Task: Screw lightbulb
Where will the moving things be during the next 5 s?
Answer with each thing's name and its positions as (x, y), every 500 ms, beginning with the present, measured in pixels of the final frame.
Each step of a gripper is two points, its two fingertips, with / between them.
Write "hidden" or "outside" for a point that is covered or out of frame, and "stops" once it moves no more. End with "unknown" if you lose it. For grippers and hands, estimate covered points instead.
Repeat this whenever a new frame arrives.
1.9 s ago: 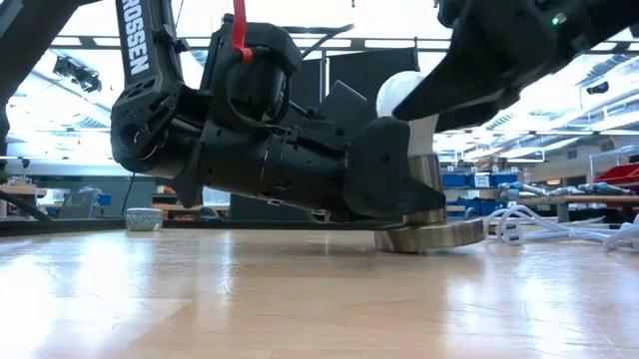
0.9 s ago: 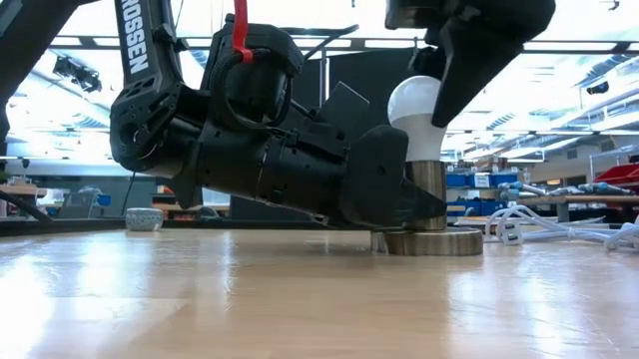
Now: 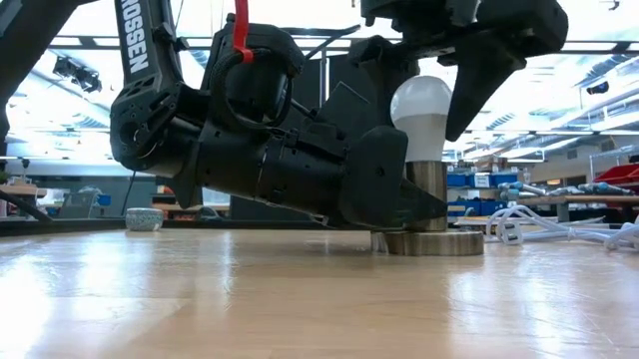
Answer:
robot's right gripper: (452, 140)/(388, 139) (447, 140)/(397, 150) (451, 157)/(396, 165) (452, 158)/(393, 164) (442, 158)/(399, 164) (425, 158)/(400, 165) (402, 158)/(412, 167) (393, 155)/(415, 168) (386, 118)/(402, 139) (439, 98)/(395, 114) (468, 124)/(392, 132)

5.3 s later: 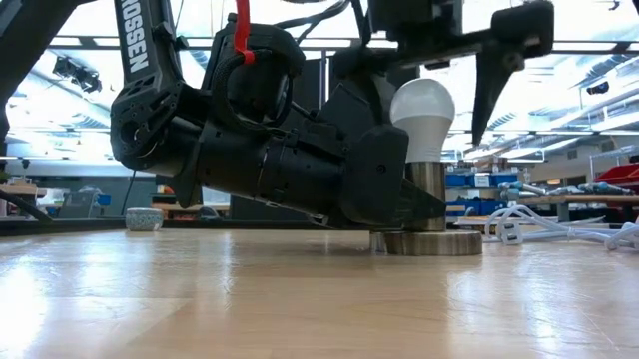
robot's right gripper: (477, 144)/(390, 149) (449, 150)/(376, 148) (444, 148)/(387, 148) (442, 146)/(389, 149) (431, 143)/(401, 151) (401, 143)/(423, 152) (387, 143)/(426, 152) (387, 140)/(424, 154) (433, 136)/(397, 154) (454, 146)/(372, 149) (452, 150)/(367, 148)

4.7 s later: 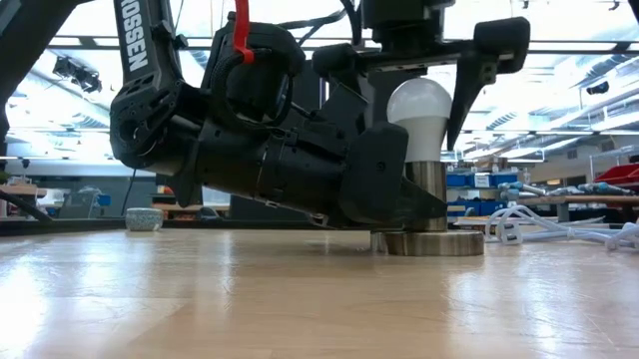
robot's right gripper: (452, 149)/(368, 148) (451, 150)/(367, 148) (448, 149)/(386, 149) (452, 147)/(394, 151) (442, 142)/(404, 152) (417, 142)/(424, 153) (399, 144)/(429, 154) (400, 140)/(429, 155) (457, 140)/(395, 155) (453, 147)/(375, 151) (448, 148)/(376, 150)

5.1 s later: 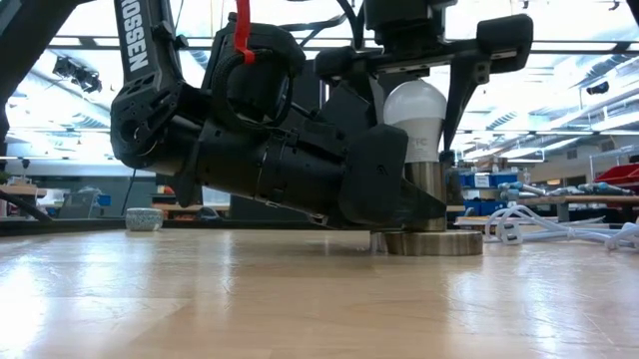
robot's right gripper: (446, 148)/(380, 150) (441, 148)/(384, 151) (429, 145)/(391, 153) (403, 143)/(412, 155) (385, 145)/(420, 155) (390, 144)/(417, 156) (444, 139)/(384, 154) (450, 149)/(372, 150) (442, 149)/(385, 150) (433, 144)/(386, 150) (416, 140)/(399, 151)

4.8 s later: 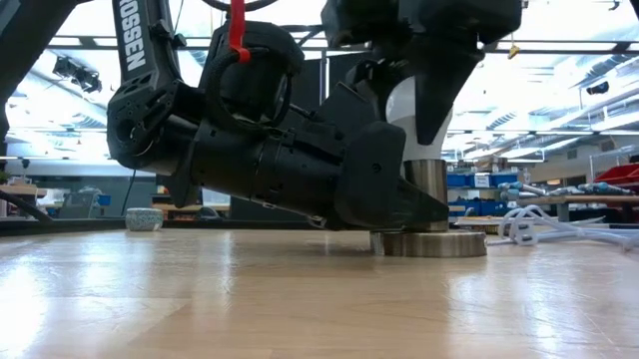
brushed metal lamp base: (427, 214) (429, 214) (427, 214) (427, 214) (426, 214) (425, 214) (424, 213) (428, 214) (423, 214) (416, 214) (413, 214)
robot's left gripper: (419, 233)/(440, 233) (420, 233)/(441, 233) (418, 233)/(440, 232) (418, 233)/(439, 233) (419, 234)/(440, 234) (418, 236)/(441, 235) (420, 236)/(447, 235) (423, 233)/(454, 229) (416, 234)/(444, 232) (400, 238)/(426, 239) (401, 240)/(427, 242)
robot's right gripper: (426, 141)/(393, 150) (387, 141)/(406, 152) (391, 140)/(407, 154) (417, 129)/(421, 145) (408, 138)/(411, 136) (417, 136)/(428, 127) (398, 108)/(413, 118) (416, 107)/(426, 114) (403, 127)/(422, 145) (397, 145)/(414, 152) (406, 147)/(421, 149)

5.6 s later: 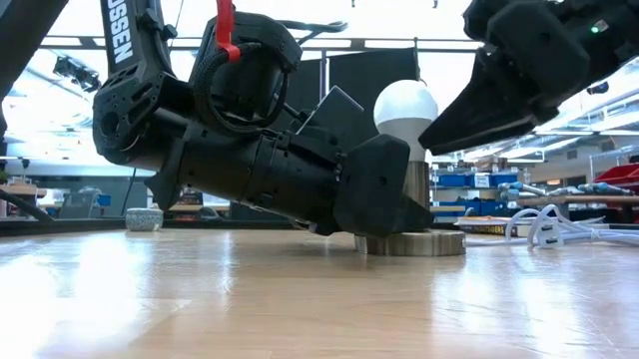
brushed metal lamp base: (410, 214) (411, 214) (411, 214) (411, 214) (412, 214) (413, 214) (414, 213) (416, 212) (418, 212) (421, 213) (423, 214)
robot's right gripper: (422, 144)/(432, 151) (438, 152)/(450, 165) (452, 154)/(466, 167) (454, 158)/(468, 167) (424, 142)/(438, 160) (369, 143)/(385, 151) (368, 136)/(385, 142) (387, 140)/(394, 148) (378, 144)/(374, 153) (413, 134)/(399, 154) (414, 155)/(413, 173)

